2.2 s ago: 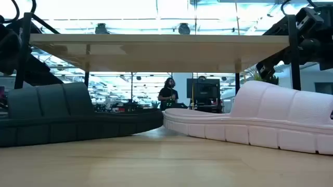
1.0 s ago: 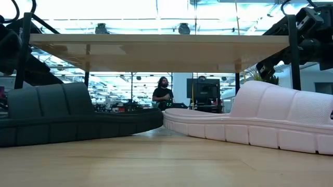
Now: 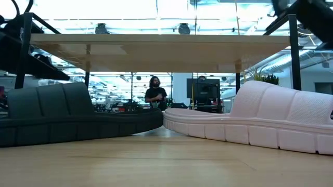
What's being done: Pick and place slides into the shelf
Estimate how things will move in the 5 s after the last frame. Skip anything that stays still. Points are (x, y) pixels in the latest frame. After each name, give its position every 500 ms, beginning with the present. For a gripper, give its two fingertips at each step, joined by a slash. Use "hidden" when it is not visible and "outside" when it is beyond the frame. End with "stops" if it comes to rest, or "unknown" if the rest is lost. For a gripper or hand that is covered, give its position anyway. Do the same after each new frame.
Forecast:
left gripper: (69, 79)/(68, 77) (71, 76)/(69, 74) (69, 80)/(68, 78) (53, 67)/(51, 65) outside outside outside outside outside outside outside

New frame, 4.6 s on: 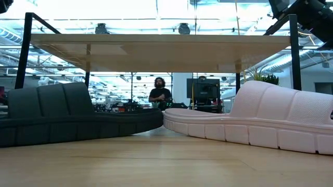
black slide sandal: hidden hidden hidden hidden hidden hidden hidden hidden (152, 1) (171, 4) (174, 4)
right gripper: (268, 0)/(274, 0) (267, 0)/(271, 0) (265, 0)/(270, 0) (262, 0)/(267, 0) (261, 0)/(265, 0) (262, 0)/(266, 0) (263, 0)/(267, 0) (265, 0)/(270, 0) (260, 0)/(265, 0) (244, 0)/(248, 0) (227, 0)/(231, 0)

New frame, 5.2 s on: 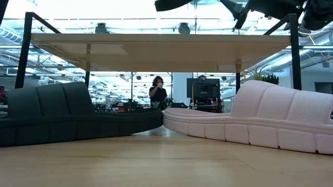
black slide sandal: (173, 3) (181, 6) (183, 6) (186, 7) (188, 8) (189, 8) (195, 6) (212, 5) (231, 4) (242, 5) (232, 11)
right gripper: (220, 0)/(224, 0) (218, 0)/(221, 0) (213, 7)/(216, 6) (212, 8)/(214, 7) (214, 3)/(217, 2) (218, 0)/(222, 0) (220, 1)/(224, 0) (224, 1)/(229, 0) (228, 0)/(235, 0) (231, 1)/(238, 2) (229, 6)/(235, 12)

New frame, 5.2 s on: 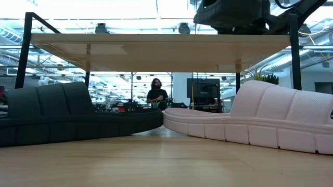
black slide sandal: (229, 13) (230, 23) (232, 26) (240, 27) (244, 26) (248, 25) (252, 25) stops
right gripper: (229, 8)/(234, 15) (228, 13)/(231, 20) (226, 18)/(229, 25) (226, 23)/(228, 29) (227, 24)/(228, 30) (228, 25)/(229, 31) (228, 27)/(229, 33) (229, 28)/(230, 35) (229, 29)/(230, 35) (229, 29)/(230, 36) (228, 29)/(232, 37)

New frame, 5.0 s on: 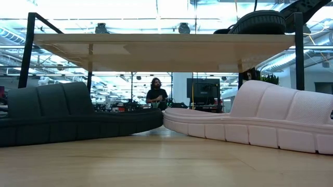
right gripper: (228, 29)/(232, 37) (227, 31)/(240, 38) (219, 27)/(243, 30) (225, 14)/(257, 13) outside outside outside outside outside outside outside

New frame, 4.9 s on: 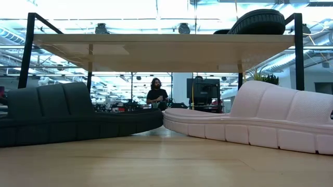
black slide sandal: (72, 117) (72, 117) (72, 117) (72, 117) (71, 117) (71, 118) (78, 118) (82, 118) stops
left gripper: outside outside (5, 76)/(0, 79) (18, 83)/(7, 91) (23, 91)/(16, 97) (16, 94)/(11, 98) (41, 88)/(30, 100) (53, 93)/(46, 104) (42, 99)/(39, 110) (22, 93)/(19, 106) (17, 94)/(16, 106)

